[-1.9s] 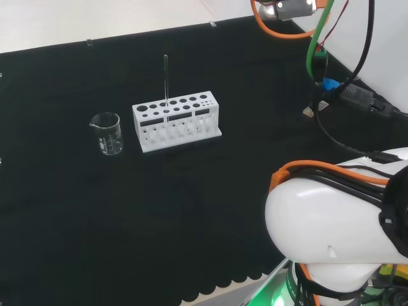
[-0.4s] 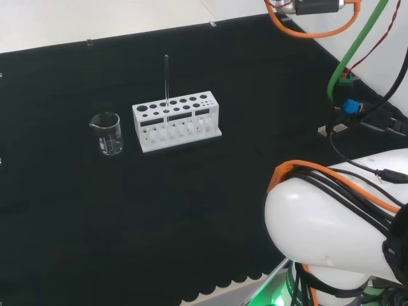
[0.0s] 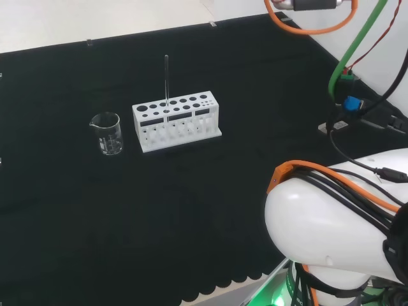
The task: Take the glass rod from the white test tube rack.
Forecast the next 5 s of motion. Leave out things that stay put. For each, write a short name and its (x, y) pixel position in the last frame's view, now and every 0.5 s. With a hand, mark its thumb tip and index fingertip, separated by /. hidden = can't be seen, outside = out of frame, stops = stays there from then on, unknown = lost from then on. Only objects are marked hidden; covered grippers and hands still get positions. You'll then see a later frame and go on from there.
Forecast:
black and white robot hand: outside outside outside outside outside (151, 8)/(154, 0) (148, 15)/(151, 0) (145, 21)/(148, 0) (143, 27)/(145, 0) (143, 24)/(145, 0) (153, 38)/(154, 14)

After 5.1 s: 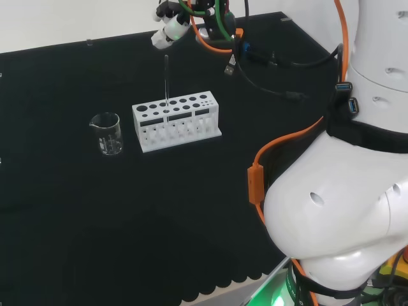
clear glass rod: (167, 98) (167, 98) (167, 98) (167, 98) (167, 98) (167, 98) (167, 97) (166, 97) (166, 97) (164, 93) (166, 86)
black and white robot hand: (156, 42)/(156, 17) (157, 53)/(158, 29) (157, 60)/(158, 39) (156, 66)/(157, 46) (155, 73)/(157, 56) (158, 76)/(159, 61) (162, 76)/(162, 63) (164, 74)/(163, 63) (166, 71)/(164, 62) (164, 67)/(162, 58) (166, 59)/(164, 50)

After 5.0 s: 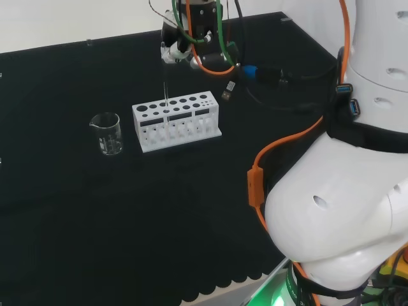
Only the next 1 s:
clear glass rod: (166, 86) (168, 73) (169, 62)
black and white robot hand: (166, 59)/(164, 50) (169, 47)/(168, 38) (168, 35)/(166, 27)

